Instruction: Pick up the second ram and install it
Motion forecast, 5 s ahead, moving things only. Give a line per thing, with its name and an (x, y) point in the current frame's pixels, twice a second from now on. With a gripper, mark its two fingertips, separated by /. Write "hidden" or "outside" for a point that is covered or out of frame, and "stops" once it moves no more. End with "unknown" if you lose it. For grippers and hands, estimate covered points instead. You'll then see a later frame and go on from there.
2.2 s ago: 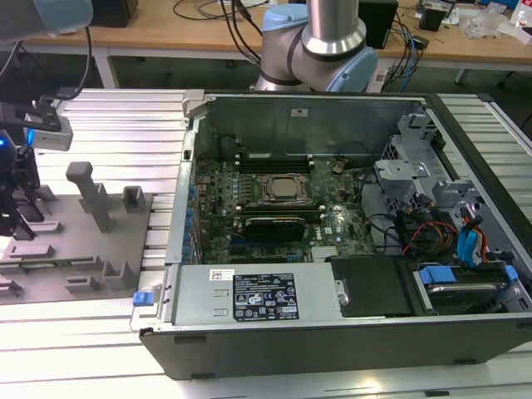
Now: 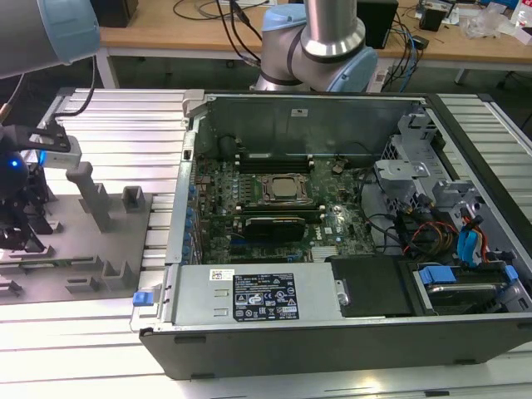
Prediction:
black robot gripper: (38, 251)/(47, 230) (40, 256)/(49, 236) (41, 262)/(50, 242) (43, 264)/(51, 245) (45, 267)/(53, 248) (48, 270)/(56, 251) (48, 271)/(55, 253) (47, 268)/(52, 257) (47, 265)/(48, 261) stops

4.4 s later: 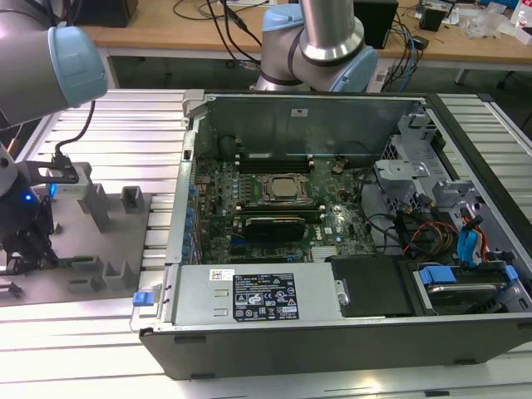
green RAM stick: (45, 264) (45, 264) (45, 264) (44, 263) (42, 260) (40, 257) (38, 255) (37, 253) (35, 250) (34, 248) (31, 244)
black robot gripper: (47, 265)/(48, 261) (47, 265)/(48, 261) (47, 265)/(48, 261) (46, 264)/(47, 260) (44, 262)/(46, 258) (42, 260)/(44, 255) (41, 257)/(42, 253) (39, 255)/(41, 250) (38, 252)/(39, 248) (36, 249)/(38, 245) (33, 245)/(35, 241)

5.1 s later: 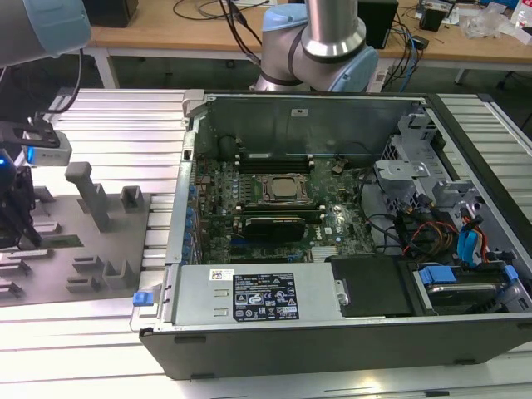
green RAM stick: (31, 243) (28, 239) (25, 235) (23, 231) (21, 227) (19, 222) (17, 216) (15, 211) (13, 205) (12, 198) (11, 187)
black robot gripper: (32, 244)/(34, 240) (29, 241)/(31, 237) (26, 237)/(28, 233) (23, 233)/(24, 229) (19, 229)/(21, 225) (15, 224)/(17, 220) (11, 219)/(13, 214) (7, 213)/(9, 209) (3, 207)/(5, 203) (0, 199)/(1, 195) outside

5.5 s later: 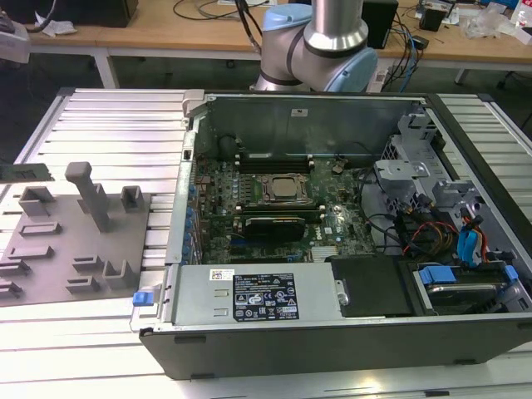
green RAM stick: (11, 174) (10, 160) (9, 147) (9, 134) (8, 121) (7, 108) (7, 95) (7, 89) (8, 85) (12, 87) (26, 91)

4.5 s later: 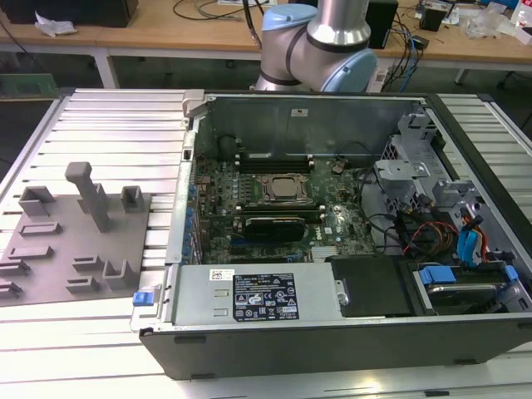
green RAM stick: (12, 87) (26, 91) (43, 95) (68, 98) (111, 98) (152, 98) (169, 99) (187, 100) (204, 101) (221, 102) (233, 106)
black robot gripper: outside outside (44, 97)/(44, 91) (69, 99)/(69, 93) (112, 99)/(112, 94) (154, 100)/(154, 94) (172, 101)/(172, 95) (189, 101)/(189, 96) (207, 102)/(207, 96) (224, 103)/(224, 97) (236, 107)/(236, 102)

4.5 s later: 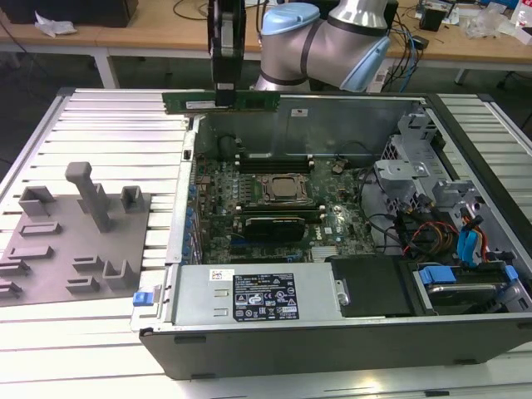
green RAM stick: (221, 102) (233, 106) (245, 110) (257, 114) (267, 118) (275, 120) (283, 122) (288, 125) (293, 130) (298, 136) (298, 142)
black robot gripper: (224, 103)/(224, 97) (236, 107)/(236, 102) (249, 111)/(249, 106) (261, 116)/(261, 110) (272, 119)/(272, 114) (279, 122)/(279, 117) (286, 124)/(286, 119) (292, 126)/(292, 121) (297, 132)/(297, 127) (303, 138)/(303, 133) (302, 143)/(302, 138)

